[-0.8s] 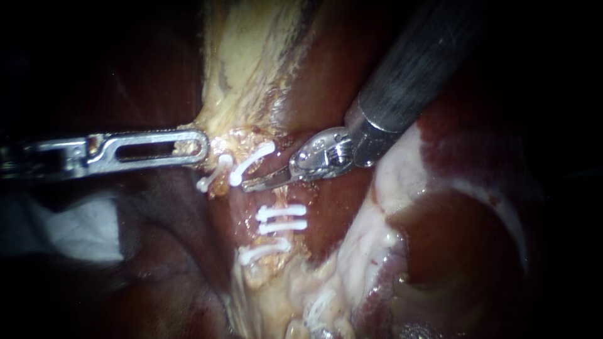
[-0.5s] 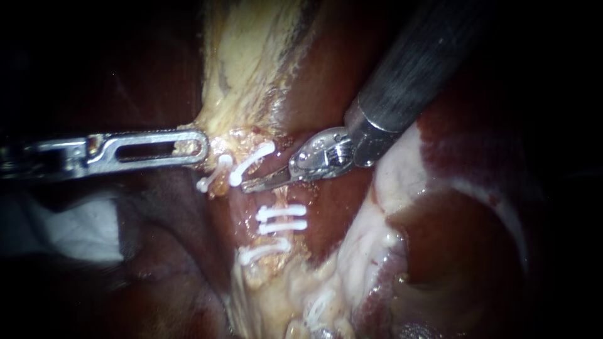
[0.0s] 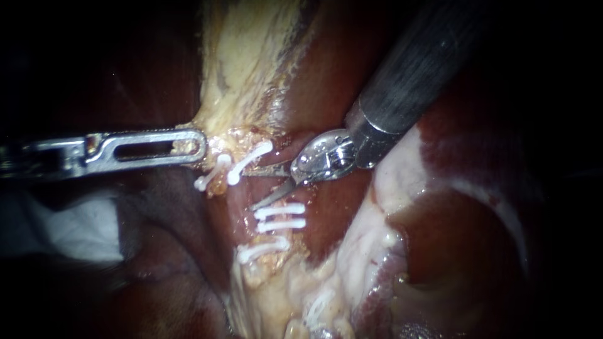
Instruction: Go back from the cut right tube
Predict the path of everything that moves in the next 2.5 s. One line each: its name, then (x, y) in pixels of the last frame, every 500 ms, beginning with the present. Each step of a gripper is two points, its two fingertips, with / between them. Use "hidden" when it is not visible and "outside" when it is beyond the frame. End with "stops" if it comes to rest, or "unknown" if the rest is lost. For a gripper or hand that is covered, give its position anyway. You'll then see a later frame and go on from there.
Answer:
yellowish gallbladder with white clips: (248, 76) (246, 74) (244, 73) (247, 72) (262, 70) (279, 73)
left gripper: (205, 145)/(202, 141) (203, 140)/(199, 137) (201, 137)/(197, 133) (204, 135)/(201, 132) (229, 131)/(225, 127) (265, 129)/(260, 125)
right gripper (scissors): (241, 172)/(252, 209) (271, 170)/(281, 213) (305, 171)/(317, 219) (356, 176)/(368, 228) (373, 163)/(383, 217) (367, 168)/(377, 221)

